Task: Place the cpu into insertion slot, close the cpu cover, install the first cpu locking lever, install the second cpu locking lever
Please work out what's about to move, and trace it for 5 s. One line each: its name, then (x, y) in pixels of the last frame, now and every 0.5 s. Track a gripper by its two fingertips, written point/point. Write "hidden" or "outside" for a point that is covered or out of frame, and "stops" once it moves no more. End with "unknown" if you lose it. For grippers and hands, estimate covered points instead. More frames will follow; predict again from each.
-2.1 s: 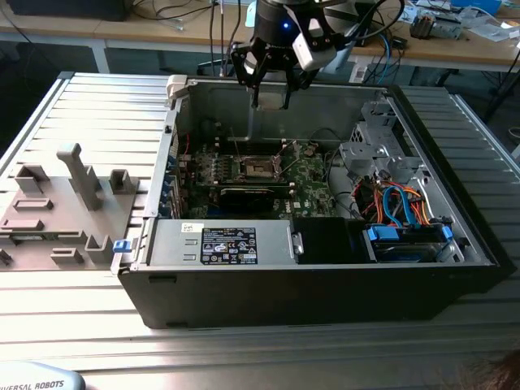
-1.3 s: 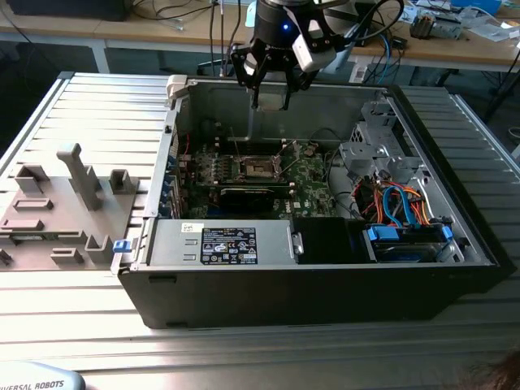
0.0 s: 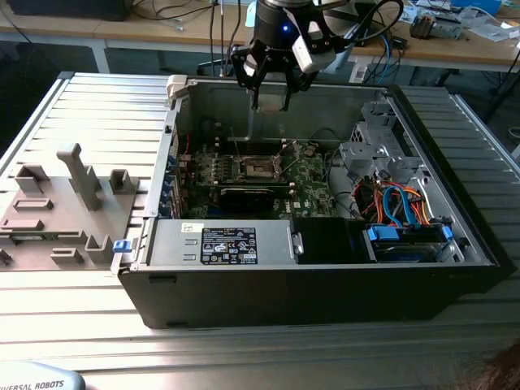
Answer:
silver CPU chip: (270, 103) (270, 104) (270, 105) (269, 107) (269, 109) (269, 112) stops
gripper: (282, 109)/(257, 107) (282, 109)/(257, 108) (282, 110)/(257, 109) (282, 112)/(257, 111) (282, 117)/(257, 116) stops

